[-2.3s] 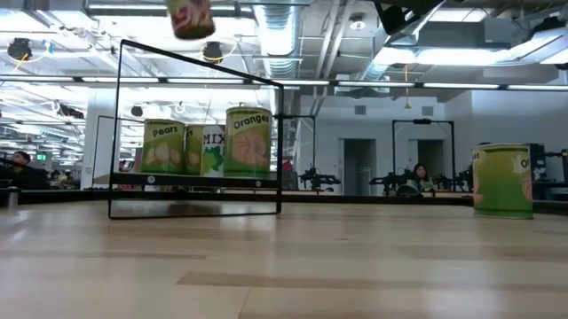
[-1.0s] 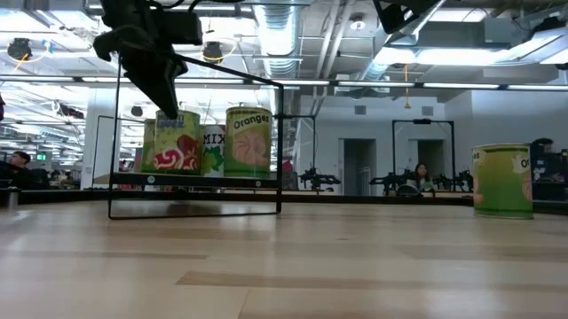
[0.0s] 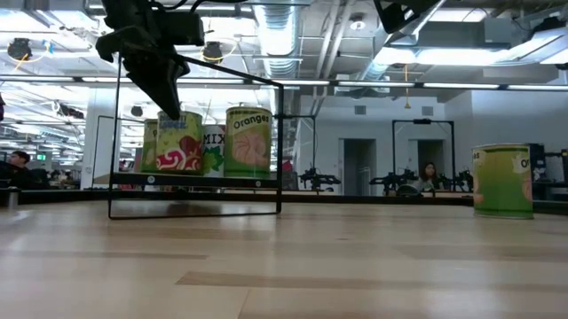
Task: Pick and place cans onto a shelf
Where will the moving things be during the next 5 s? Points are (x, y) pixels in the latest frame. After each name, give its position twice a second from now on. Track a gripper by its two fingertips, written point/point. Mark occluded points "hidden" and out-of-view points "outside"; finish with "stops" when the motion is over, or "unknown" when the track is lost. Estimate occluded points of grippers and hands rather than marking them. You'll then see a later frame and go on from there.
green oranges can: (502, 181) (502, 181) (502, 181) (502, 181) (502, 181) (502, 181) (503, 181) (504, 182) (503, 182) (449, 151) (380, 114)
robot's left gripper: (176, 118)/(176, 118) (175, 126)/(175, 126) (178, 126)/(176, 126) (184, 114)/(182, 114) (182, 33)/(181, 32) (152, 22)/(152, 22) stops
robot's right gripper: outside outside outside outside (413, 46)/(413, 47) (465, 116)/(465, 118) (483, 139)/(486, 137) (485, 147)/(491, 143) (481, 161)/(484, 157) (464, 140)/(464, 140) (389, 67)/(389, 67)

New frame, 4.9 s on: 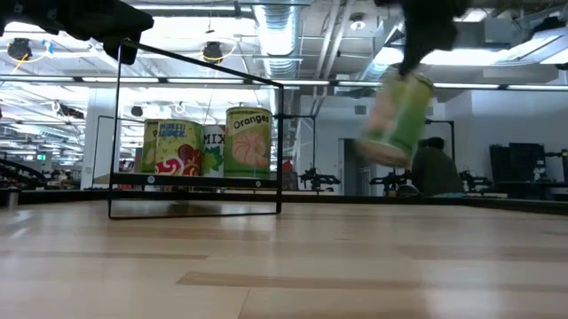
green oranges can: (395, 120) (323, 113) (253, 112) (198, 85) (191, 31) (205, 35) (200, 73) (195, 81) (192, 81) (189, 80) (192, 84)
robot's left gripper: (151, 21)/(151, 21) (151, 21)/(151, 21) (151, 21)/(151, 21) (151, 21)/(151, 21) (151, 21)/(151, 21) (159, 41)/(158, 41) (159, 40)/(158, 39) (167, 36)/(158, 34) (181, 49)/(172, 50) (181, 30)/(175, 32) (190, 52)/(178, 58)
robot's right gripper: (405, 78)/(406, 78) (276, 8)/(276, 9) (227, 69)/(227, 69) (224, 68)/(224, 68) outside (224, 3)/(224, 3) (214, 46)/(214, 46) (211, 47)/(211, 47) (212, 48)/(212, 48) (208, 45)/(208, 45) (208, 44)/(208, 44)

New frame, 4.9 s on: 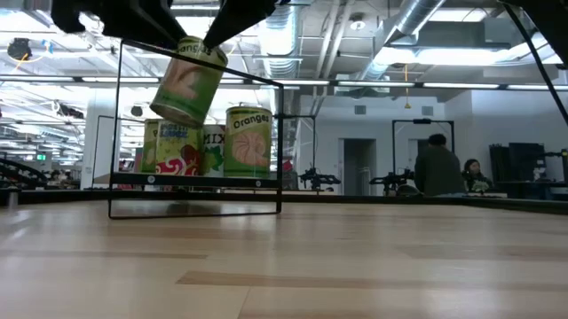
green oranges can: (189, 82) (204, 89) (213, 94) (191, 107) (192, 135) (194, 136) (192, 138) stops
green oranges can: (248, 144) (248, 144) (289, 173) (343, 186) (348, 190) stops
robot's left gripper: (187, 43)/(176, 47) (192, 59)/(185, 62) (183, 66)/(183, 66) (163, 75)/(163, 75) (169, 102)/(168, 102) (168, 110)/(168, 110) (172, 103)/(172, 103) (181, 102)/(178, 102) (184, 66)/(178, 66) (172, 38)/(170, 36) (166, 46)/(164, 44)
robot's right gripper: (208, 44)/(208, 44) (207, 44)/(207, 44) (199, 32)/(198, 33) outside outside outside outside outside (288, 5)/(288, 5) (342, 114)/(342, 114) (365, 159)/(370, 163)

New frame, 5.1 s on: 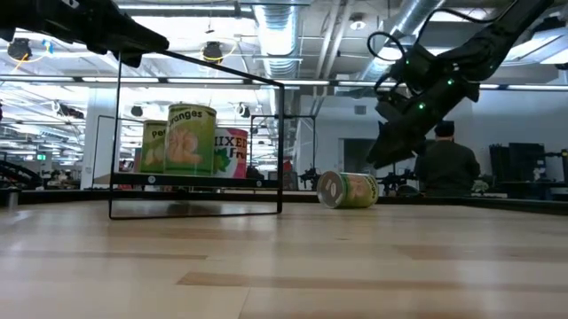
green oranges can: (348, 190) (338, 190) (320, 190) (317, 190) (316, 190) (306, 187) (299, 120) (273, 115) (264, 116) (254, 124) (253, 136)
pink and white mixed fruit can: (227, 153) (227, 153) (227, 153) (227, 153) (227, 153) (227, 153) (227, 153) (218, 153) stops
robot's left gripper: (167, 44)/(165, 42) (167, 44)/(165, 43) (166, 47)/(164, 46) (165, 48)/(163, 47) (164, 50)/(162, 49) (164, 50)/(162, 49) (164, 50)/(162, 49) (164, 50)/(163, 49) (164, 50)/(162, 49) (164, 50)/(162, 49) (167, 58)/(165, 57)
robot's right gripper: (365, 161)/(373, 166) (355, 172)/(361, 179) (351, 178)/(354, 183) (337, 170)/(340, 178) (333, 174)/(334, 180) (328, 177)/(328, 177) (329, 111)/(329, 111) (297, 97)/(297, 97) (293, 97)/(293, 97) (285, 100)/(284, 100) (280, 117)/(280, 117)

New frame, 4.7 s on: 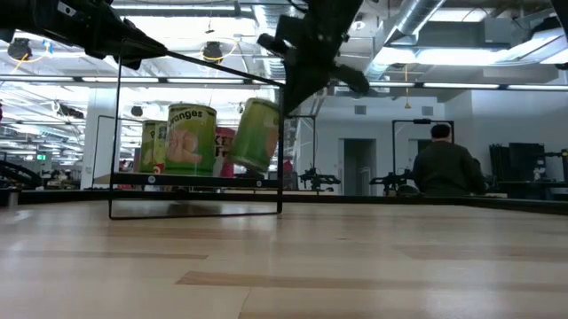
green oranges can: (255, 136) (251, 136) (256, 143) (293, 167) (327, 186) (334, 189) (333, 190) (324, 190) (319, 187) (323, 187) (328, 189)
robot's right gripper: (283, 114)/(283, 114) (280, 117)/(278, 116) (276, 115)/(270, 111) (263, 102)/(258, 98) (329, 108)/(329, 108) (364, 150)/(366, 152) (350, 171)/(355, 182) (346, 179)/(347, 180) (338, 176)/(338, 176) (345, 150)/(345, 150) (353, 158)/(354, 160)

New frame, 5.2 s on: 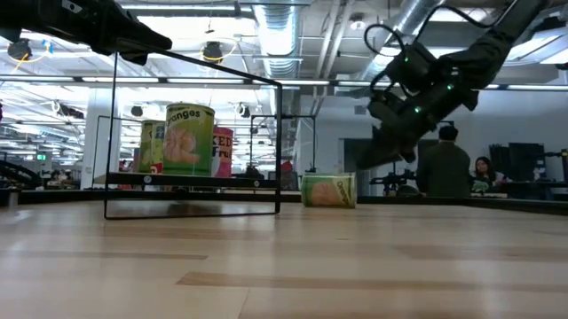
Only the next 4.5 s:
green oranges can: (328, 190) (323, 190) (312, 190) (310, 190) (304, 190) (302, 189) (301, 188) (301, 187) (321, 183) (355, 176)
robot's right gripper: (356, 166)/(358, 169) (343, 179)/(351, 185) (337, 179)/(344, 184) (333, 173)/(340, 177) (320, 182)/(328, 188) (320, 181)/(324, 183) (321, 181)/(323, 183) (318, 181)/(318, 181) (328, 164)/(328, 164) (338, 144)/(338, 144)

